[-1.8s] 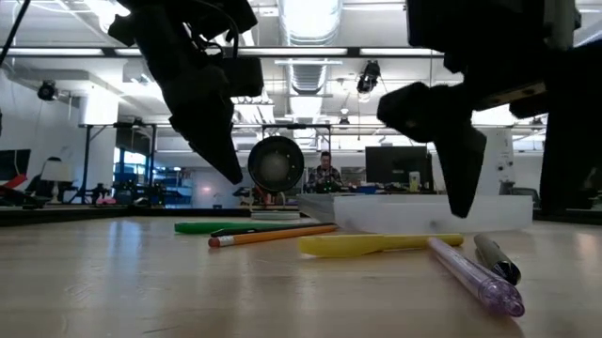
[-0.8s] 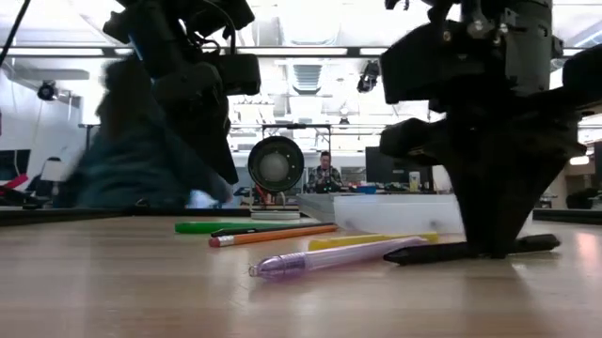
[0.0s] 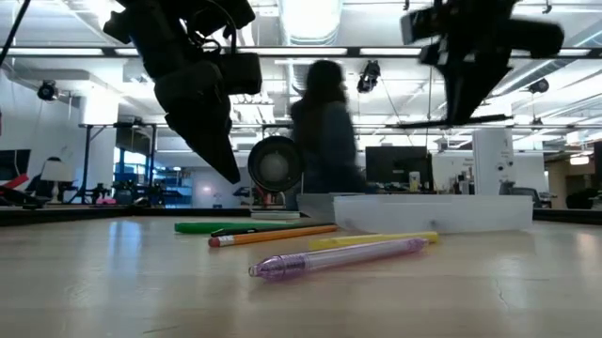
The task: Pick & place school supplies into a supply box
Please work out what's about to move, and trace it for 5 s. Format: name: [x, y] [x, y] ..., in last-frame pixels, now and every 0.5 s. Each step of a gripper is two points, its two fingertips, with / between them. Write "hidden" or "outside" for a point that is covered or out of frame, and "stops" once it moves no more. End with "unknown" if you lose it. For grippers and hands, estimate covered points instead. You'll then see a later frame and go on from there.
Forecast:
green highlighter: [235, 227] [235, 227] [235, 227] [235, 227] [235, 227] [237, 227] [293, 176] [382, 158] hidden hidden hidden
robot's left gripper: [237, 182]/[237, 180] [236, 183]/[239, 180] [237, 182]/[240, 179] [235, 188]/[239, 184] [225, 233]/[226, 234] [229, 237]/[228, 238] [267, 199]/[267, 199] [385, 160]/[386, 159] [409, 188]/[420, 188] [350, 151]/[357, 151] [251, 133]/[259, 120]
robot's right gripper: [455, 125]/[454, 125] [421, 175]/[419, 175] [420, 204]/[418, 203] [422, 192]/[412, 188] [412, 142]/[400, 140] [414, 135]/[404, 135] [413, 101]/[409, 103] [426, 82]/[427, 87] [460, 87]/[457, 92] [480, 98]/[465, 105] [508, 107]/[468, 122]

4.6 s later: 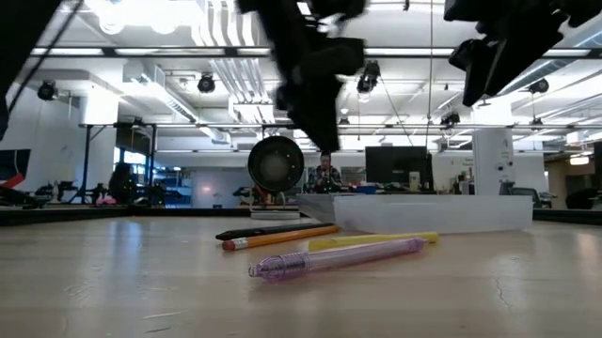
yellow highlighter: [373, 241] [373, 241] [373, 241] [372, 241] [369, 241] [368, 241] [352, 234] [364, 115] [459, 191] [470, 228] [470, 228]
robot's left gripper: [329, 151]/[336, 150] [238, 131]/[245, 117] [216, 143]/[221, 132] [214, 143]/[218, 133] [214, 144]/[217, 133] [212, 145]/[215, 135] [212, 146]/[215, 135] [212, 145]/[216, 135] [213, 145]/[218, 133] [229, 168]/[238, 156] [268, 212]/[283, 209]
robot's right gripper: [488, 95]/[469, 105] [503, 117]/[462, 131] [453, 167]/[422, 172] [431, 231]/[401, 224] [413, 227]/[391, 221] [415, 251]/[394, 246] [379, 230]/[378, 230] [380, 118]/[380, 118] [465, 192]/[464, 192] [471, 191]/[451, 187] [480, 155]/[458, 151]

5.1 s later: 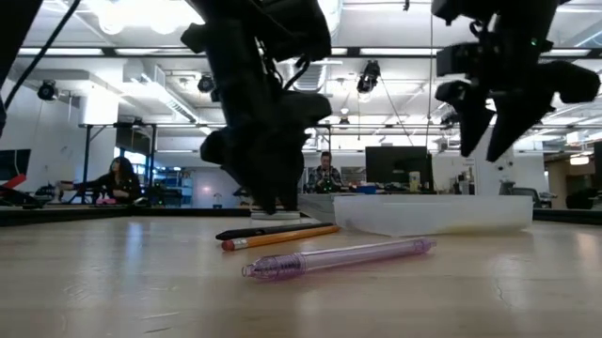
black pen: [269, 231] [268, 231] [264, 231] [250, 231] [269, 181] [358, 143] [414, 163] hidden hidden hidden hidden
robot's left gripper: [273, 214]/[291, 211] [276, 219]/[288, 219] [274, 229]/[287, 228] [260, 243]/[268, 243] [272, 207]/[273, 207] [380, 137]/[380, 136] [424, 174]/[425, 174] [410, 156]/[424, 154] [312, 123]/[320, 117] [215, 125]/[220, 116] [197, 131]/[201, 122]
robot's right gripper: [487, 160]/[465, 156] [488, 170]/[466, 165] [487, 170]/[464, 165] [486, 170]/[464, 165] [452, 144]/[443, 139] [438, 107]/[438, 105] [446, 93]/[448, 94] [455, 98]/[454, 98] [483, 102]/[456, 111] [435, 134]/[402, 144] [423, 213]/[378, 213]

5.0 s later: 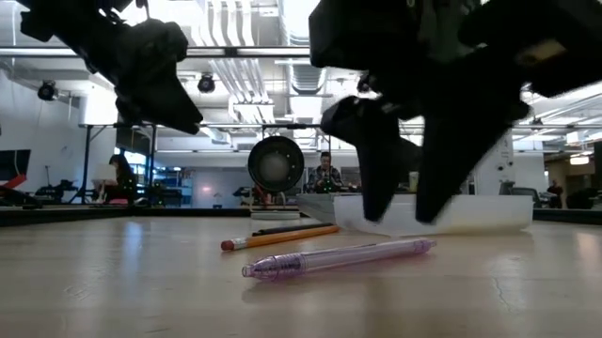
black pen: [293, 229] [293, 229] [293, 229] [293, 229] [293, 229] [293, 229] [293, 229] [292, 229] [290, 229] [281, 229] [282, 216]
translucent purple pen: [338, 258] [353, 255] [369, 251] [394, 212] [407, 111] [417, 111] [436, 166] hidden hidden hidden hidden
robot's left gripper: [197, 131]/[201, 122] [197, 131]/[200, 123] [196, 129]/[201, 117] [193, 127]/[197, 114] [193, 126]/[197, 113] [178, 121]/[178, 106] [190, 139]/[192, 127] [246, 161]/[259, 152] [284, 212]/[300, 213] [283, 228]/[300, 228] [271, 242]/[273, 242]
robot's right gripper: [423, 213]/[378, 213] [427, 268]/[382, 257] [388, 263]/[380, 259] [397, 229]/[397, 228] [415, 96]/[414, 96] [421, 107]/[420, 107] [447, 175]/[445, 175] [447, 159]/[427, 157] [468, 124]/[452, 126] [475, 127]/[456, 128] [448, 116]/[434, 119]

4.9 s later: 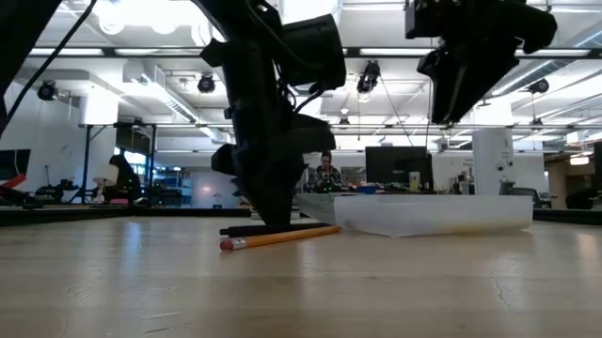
yellow highlighter: [470, 228] [483, 227] [483, 227] [462, 228] [441, 228] [436, 228] [436, 228] [436, 228] [449, 228] [462, 228] [463, 228]
black pen: [275, 229] [310, 161] [388, 122] [383, 141] [377, 160] [428, 221] [428, 221] [428, 221] [442, 221] [455, 221] [457, 221]
orange pencil with eraser: [279, 238] [279, 238] [279, 238] [273, 238] [267, 239] [265, 239] [265, 239] [265, 239] [260, 201] [254, 164] [301, 166]
translucent plastic supply box: [420, 213] [434, 213] [434, 213] [418, 214] [402, 215] [399, 215] [399, 215] [399, 215] [405, 215] [411, 215] [411, 215]
robot's left gripper: [269, 244]/[275, 246] [305, 173]/[306, 172] [387, 123]/[388, 122] [408, 197]/[410, 197] [371, 178]/[374, 177] [378, 146]/[390, 144] [296, 168]/[313, 170] [251, 236]/[277, 235] [247, 249]/[254, 250] [225, 217]/[225, 217] [349, 114]/[350, 114]
robot's right gripper: [453, 121]/[437, 123] [457, 101]/[448, 107] [473, 74]/[469, 79] [479, 59]/[476, 66] [479, 73]/[476, 77] [478, 81]/[475, 84] [477, 80]/[474, 83] [471, 76]/[468, 80] [465, 71]/[462, 76] [463, 70]/[462, 76] [457, 55]/[458, 61]

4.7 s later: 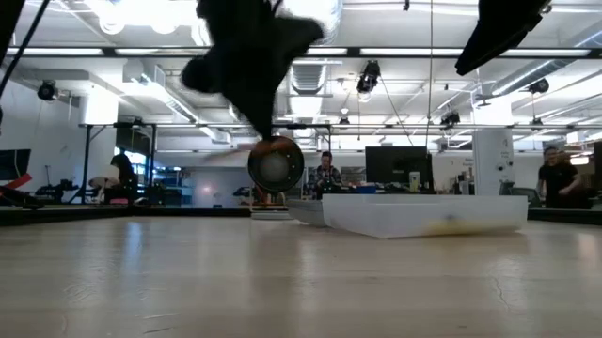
yellow highlighter: [467, 228] [460, 228] [455, 228] stops
black pen: [461, 221] [455, 221] [449, 222] stops
orange pencil with eraser: [252, 148] [334, 177] [404, 201] [428, 204] [433, 205] [433, 205] [433, 205] [434, 205] [419, 221] stops
robot's left gripper: [263, 150]/[263, 150] [391, 139]/[391, 139] [397, 209]/[397, 209] [399, 171]/[412, 168] [385, 160]/[401, 158] [300, 127]/[312, 126] [234, 92]/[246, 78] [226, 101]/[237, 89] [225, 102]/[237, 91] [236, 91]/[246, 78] [246, 48]/[251, 28]
robot's right gripper: [458, 69]/[459, 74] [458, 41]/[460, 49] [465, 42]/[467, 49] [467, 47]/[468, 53] [485, 81]/[482, 86] [475, 144]/[464, 142] [482, 189]/[464, 185] [477, 210]/[464, 207] [434, 197]/[432, 196] [422, 95]/[420, 97] [450, 2]/[451, 8]

